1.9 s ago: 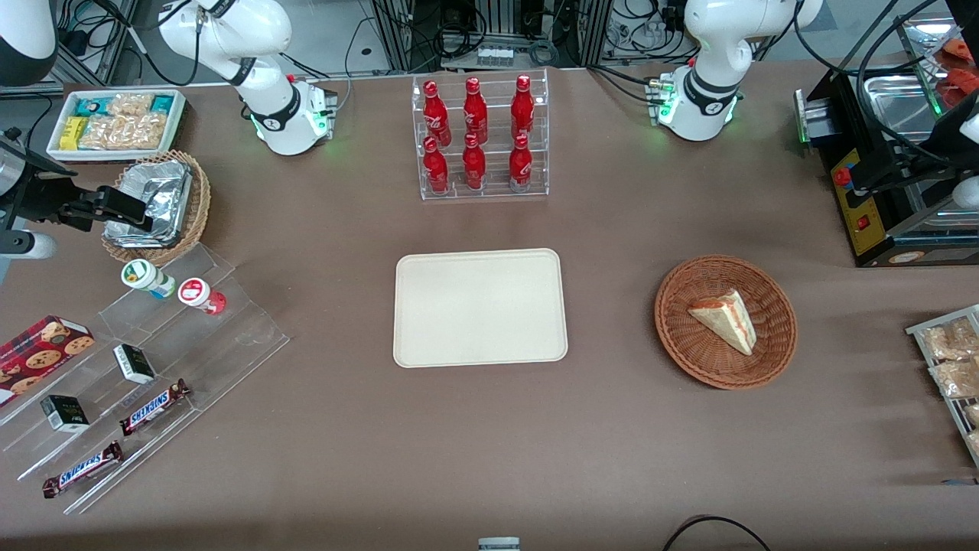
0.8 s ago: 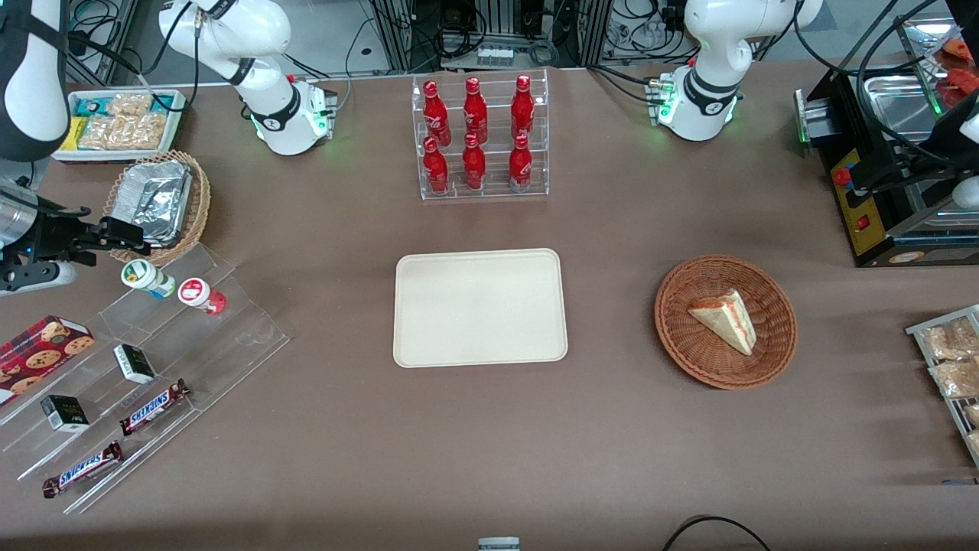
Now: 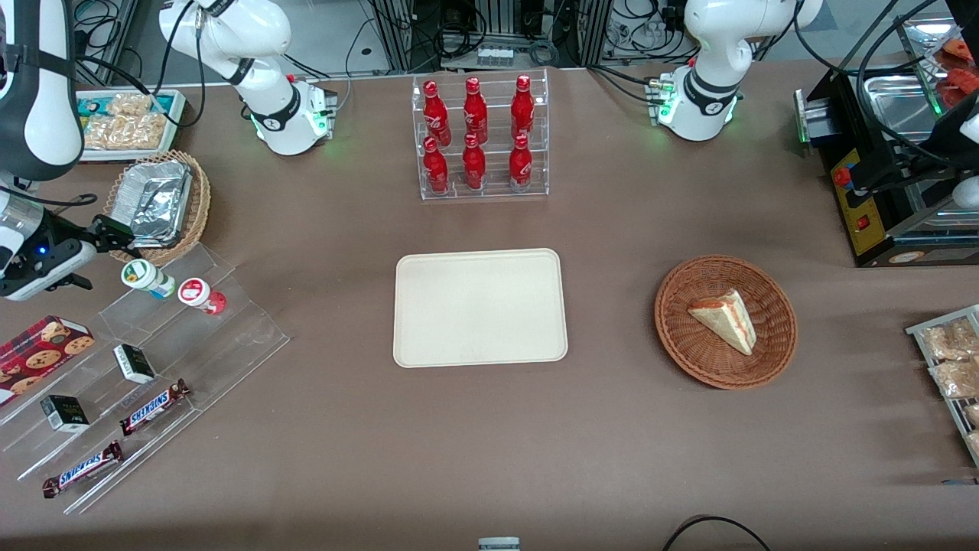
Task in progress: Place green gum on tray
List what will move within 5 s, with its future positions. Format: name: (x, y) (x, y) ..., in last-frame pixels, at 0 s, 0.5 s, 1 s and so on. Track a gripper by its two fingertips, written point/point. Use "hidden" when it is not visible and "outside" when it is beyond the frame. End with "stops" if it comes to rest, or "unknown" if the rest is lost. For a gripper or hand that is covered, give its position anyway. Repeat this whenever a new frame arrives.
gripper: (92, 285)/(137, 257) (101, 284)/(144, 256) (106, 285)/(149, 259) (117, 288)/(159, 261) (119, 292)/(161, 265) (121, 292)/(163, 265) (124, 291)/(165, 264) (124, 289)/(164, 264) (137, 285)/(161, 269) (135, 274)/(160, 255) (222, 234)/(252, 217)

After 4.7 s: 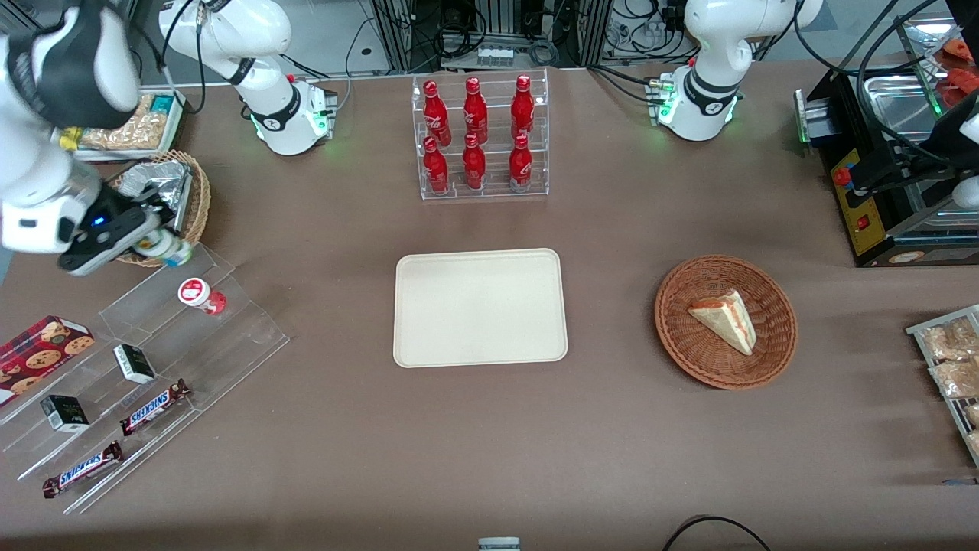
green-lidded gum bottle: (164, 246) hidden hidden hidden hidden hidden hidden hidden hidden (479, 294) (479, 294)
gripper: (148, 253)/(175, 234) (271, 227)/(301, 212) (380, 250)/(409, 241) (439, 272)/(467, 266) (457, 285)/(484, 281) (467, 290)/(493, 287) (463, 300)/(488, 298) (469, 296)/(493, 296) (461, 295)/(499, 294) (418, 283)/(463, 283) (288, 222)/(342, 218)

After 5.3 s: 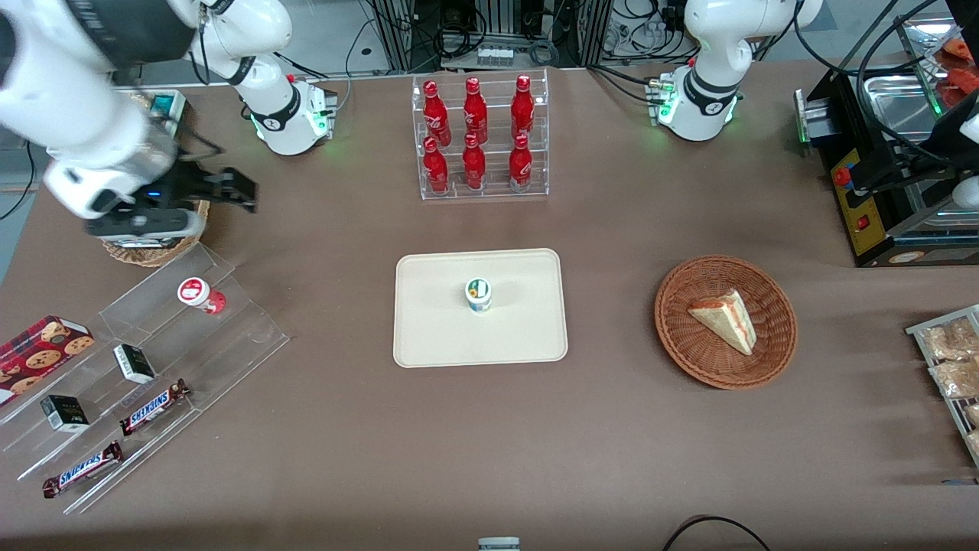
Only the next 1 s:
gripper: (197, 212)/(252, 208) (126, 214)/(179, 210) (113, 215)/(166, 213)

